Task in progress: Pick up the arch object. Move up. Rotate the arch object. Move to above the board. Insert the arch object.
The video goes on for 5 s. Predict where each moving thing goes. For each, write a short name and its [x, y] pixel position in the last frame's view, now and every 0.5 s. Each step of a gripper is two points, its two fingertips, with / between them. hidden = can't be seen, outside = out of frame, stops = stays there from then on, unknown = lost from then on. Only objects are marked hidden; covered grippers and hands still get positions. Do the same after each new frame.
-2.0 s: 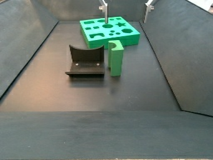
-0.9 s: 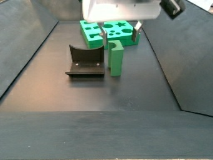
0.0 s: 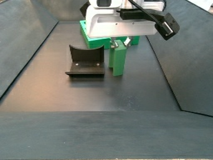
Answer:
green arch block: [118, 57] [117, 58] [119, 49] [123, 37] [132, 18] [136, 5] [138, 5] [136, 23] [134, 35] [131, 48] [130, 53]
gripper: [114, 56]/[125, 55] [114, 55]/[124, 54] [114, 48]/[125, 47] [119, 35]/[130, 35] [129, 13]/[141, 13] outside outside [131, 21]/[144, 21] [128, 40]/[140, 40] [127, 51]/[138, 51] [122, 51]/[142, 51]

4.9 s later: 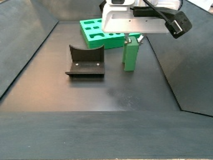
green arch block: [130, 53] [130, 53] [130, 53] [130, 53] [130, 53] [130, 53] [130, 53] [130, 53] [130, 54] [130, 48] [131, 29]
gripper: [127, 51]/[137, 51] [120, 43]/[145, 43] [122, 31]/[149, 33] [123, 30]/[149, 35] [125, 29]/[148, 37] [128, 28]/[145, 38] [132, 27]/[141, 39] [133, 31]/[139, 43] [131, 45]/[136, 58] [131, 46]/[133, 51] [132, 28]/[134, 33]

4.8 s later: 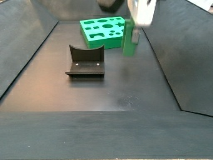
green arch block: [130, 37] [132, 18] [132, 2] hidden hidden hidden hidden hidden hidden hidden hidden
gripper: [132, 35]/[133, 40] [134, 16]/[135, 19] outside outside outside outside outside outside outside outside outside

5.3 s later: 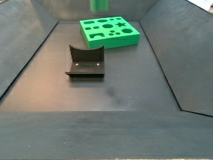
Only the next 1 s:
green arch block: [99, 0] [97, 15] [97, 19]
gripper: outside [91, 14]/[100, 13] [91, 18]/[100, 17]

